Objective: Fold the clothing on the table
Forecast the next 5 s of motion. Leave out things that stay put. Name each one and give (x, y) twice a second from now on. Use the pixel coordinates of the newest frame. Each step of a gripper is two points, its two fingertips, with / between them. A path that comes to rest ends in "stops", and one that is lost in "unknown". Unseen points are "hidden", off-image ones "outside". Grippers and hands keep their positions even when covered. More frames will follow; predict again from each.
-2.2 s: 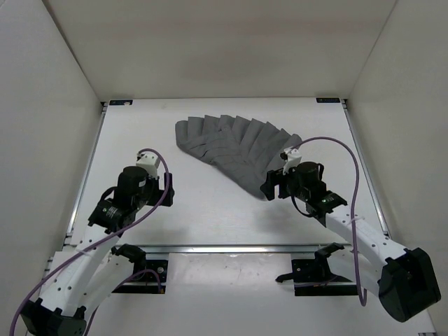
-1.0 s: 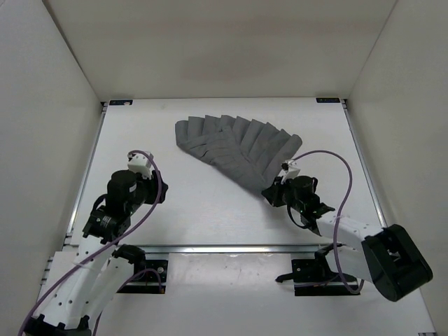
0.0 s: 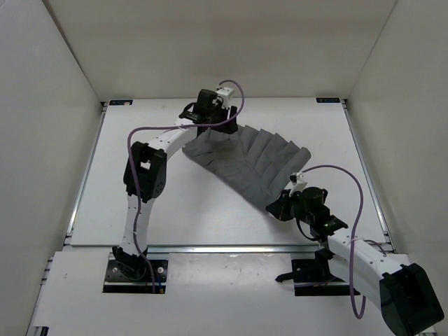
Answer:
grey pleated skirt: (251, 161) (253, 164) (253, 164) (249, 165) (243, 164) (229, 165) (209, 158) (233, 114) (222, 135) (222, 162) (221, 166)
robot's left gripper: (225, 123)/(238, 128) (232, 136)/(244, 140) (228, 138)/(241, 142) (233, 141)/(236, 142) (211, 131)/(215, 132) (177, 130)/(181, 131) (164, 113)/(169, 113) (173, 78)/(177, 78) (184, 167)/(188, 166) (178, 183)/(191, 181) (173, 193)/(184, 189)
robot's right gripper: (267, 208)/(267, 208) (265, 210)/(265, 210) (264, 211)/(264, 211) (264, 212)/(264, 212) (266, 202)/(266, 202) (278, 168)/(278, 168) (269, 136)/(269, 136) (281, 73)/(281, 73) (262, 173)/(262, 173) (260, 200)/(263, 198) (265, 190)/(265, 190)

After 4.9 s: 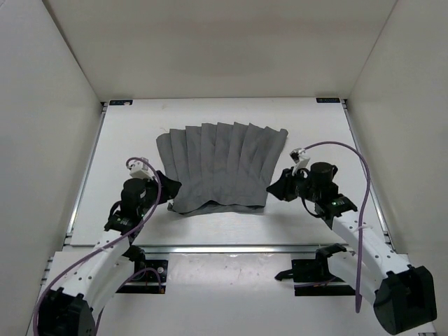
grey pleated skirt: (221, 166) (221, 166) (218, 169) (219, 169) (219, 169) (220, 169) (221, 169) (221, 169) (226, 173) (233, 181) (235, 172)
robot's left gripper: (169, 187)/(181, 183) (172, 203)/(183, 198) (168, 206)/(181, 203) (164, 199)/(178, 196) (170, 212)/(184, 210) (177, 216)/(182, 215) (179, 214)/(179, 214) (177, 214)/(178, 214) (178, 205)/(179, 205) (176, 192)/(178, 192) (188, 162)/(189, 162)
robot's right gripper: (266, 189)/(268, 189) (256, 201)/(256, 201) (259, 205)/(259, 205) (257, 198)/(258, 198) (269, 193)/(270, 193) (273, 200)/(278, 199) (271, 206)/(276, 206) (265, 207)/(265, 207) (272, 201)/(272, 201) (280, 201)/(280, 201) (276, 149)/(276, 149)

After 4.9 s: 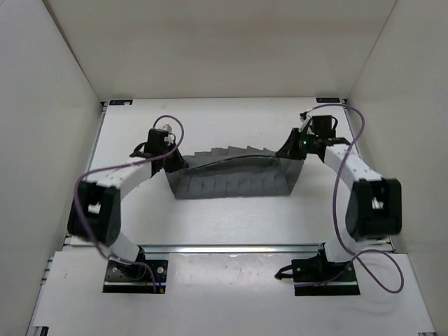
grey pleated skirt: (235, 174) (236, 167) (236, 163) (236, 163) (236, 163) (236, 163) (231, 163) (214, 164) (206, 164) stops
robot's left gripper: (186, 164)/(187, 164) (178, 143)/(191, 135) (173, 167)/(187, 161) (178, 190)/(191, 184) (184, 184)/(184, 184) (185, 183)/(185, 183) (187, 184)/(187, 184) (187, 186)/(187, 186) (187, 186)/(187, 186) (184, 187)/(184, 187) (175, 181)/(183, 177)
robot's right gripper: (277, 154)/(277, 154) (276, 130)/(286, 133) (286, 169)/(296, 174) (285, 174)/(294, 179) (283, 177)/(293, 184) (281, 178)/(284, 180) (275, 164)/(275, 164) (210, 154)/(210, 154) (192, 179)/(192, 179) (190, 185)/(190, 185) (185, 183)/(188, 179)

